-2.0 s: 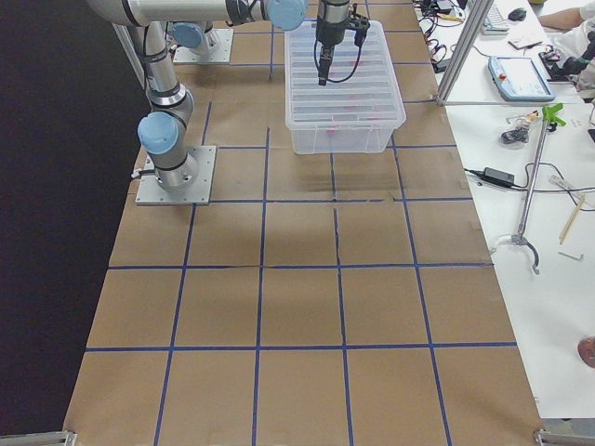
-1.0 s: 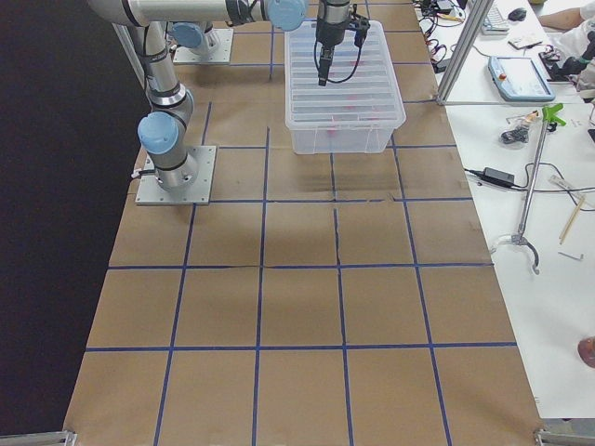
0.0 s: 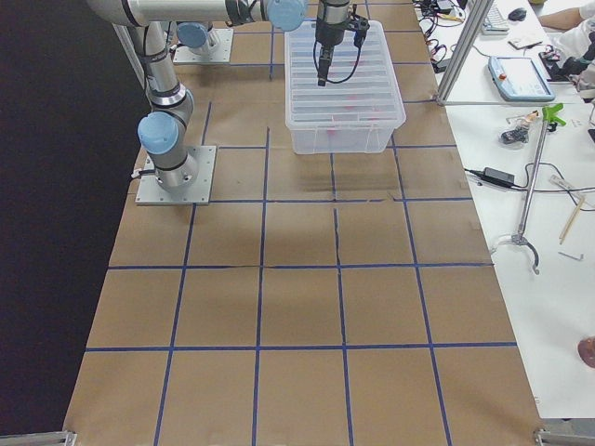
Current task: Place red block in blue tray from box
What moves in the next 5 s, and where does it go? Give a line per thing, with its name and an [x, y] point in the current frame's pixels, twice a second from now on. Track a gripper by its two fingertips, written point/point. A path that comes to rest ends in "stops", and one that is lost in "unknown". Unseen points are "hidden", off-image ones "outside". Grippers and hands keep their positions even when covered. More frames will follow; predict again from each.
clear plastic box lid: [343, 72] [343, 72] [343, 72] [343, 72] [343, 72] [343, 72] [343, 73] [343, 73] [343, 74] [344, 83] [345, 93]
robot's right gripper: [325, 66]/[321, 85] [325, 66]/[321, 85] [325, 67]/[321, 86] [327, 70]/[322, 89] [337, 88]/[335, 108] [346, 107]/[347, 127] [337, 117]/[341, 137] [334, 121]/[338, 141] [337, 124]/[342, 144] [338, 133]/[343, 152] [337, 152]/[343, 173]

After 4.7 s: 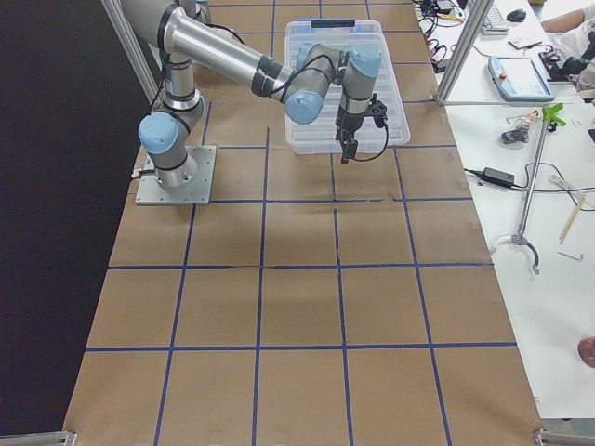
clear plastic box lid: [345, 88] [346, 98] [346, 107] [347, 113] stops
robot's left gripper: outside outside outside outside/[318, 6] [324, 6]/[307, 12] [321, 16]/[299, 15] [324, 30]/[302, 30] [332, 41]/[311, 42] [336, 52]/[316, 53] [340, 60]/[320, 61] [339, 68]/[320, 70]
robot's right gripper: [339, 142]/[344, 162] [336, 162]/[342, 183] [337, 171]/[342, 193] [340, 142]/[340, 163] [329, 113]/[327, 134] stops

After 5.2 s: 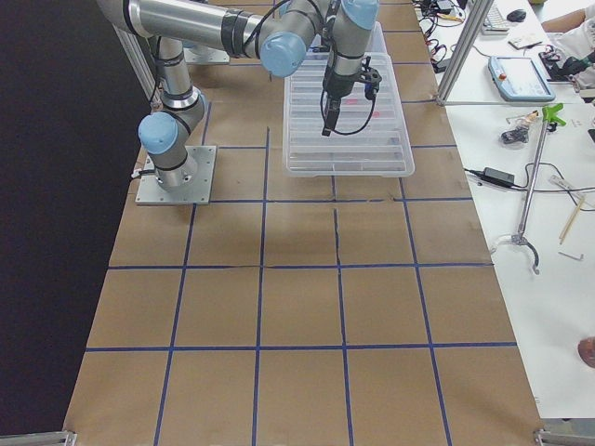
clear plastic box lid: [347, 113] [347, 113] [347, 113] [347, 113] [347, 113] [347, 113] [347, 113] [347, 111] [347, 107] [346, 99] [345, 88]
robot's left gripper: [336, 70]/[322, 71] [335, 61]/[327, 62] [335, 26]/[327, 27] [332, 0]/[325, 1] [330, 15]/[323, 16] [327, 32]/[320, 32] [330, 32]/[319, 33] [332, 10]/[313, 11] outside outside outside
robot's right gripper: [328, 114]/[325, 135] [328, 114]/[325, 135] [328, 114]/[325, 135] [328, 114]/[326, 135] [328, 114]/[326, 135] [339, 131]/[341, 152] [338, 173]/[338, 196] [333, 190]/[332, 214] [332, 176]/[331, 200] [333, 162]/[333, 185] [333, 150]/[333, 172]

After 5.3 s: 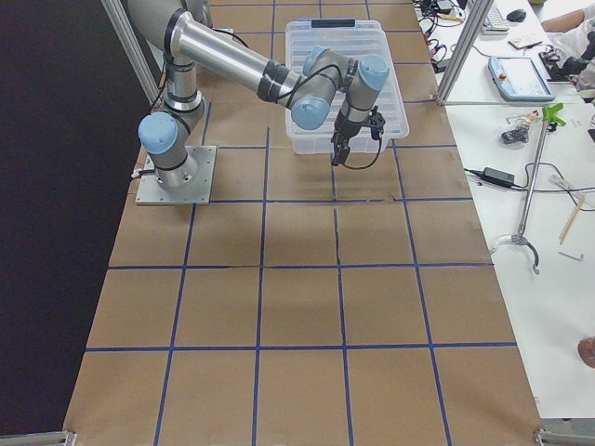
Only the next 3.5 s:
robot's right gripper: [334, 143]/[334, 165] [332, 134]/[332, 155] [342, 129]/[343, 150] [343, 96]/[343, 117] [334, 63]/[332, 82] [330, 55]/[329, 75] stops

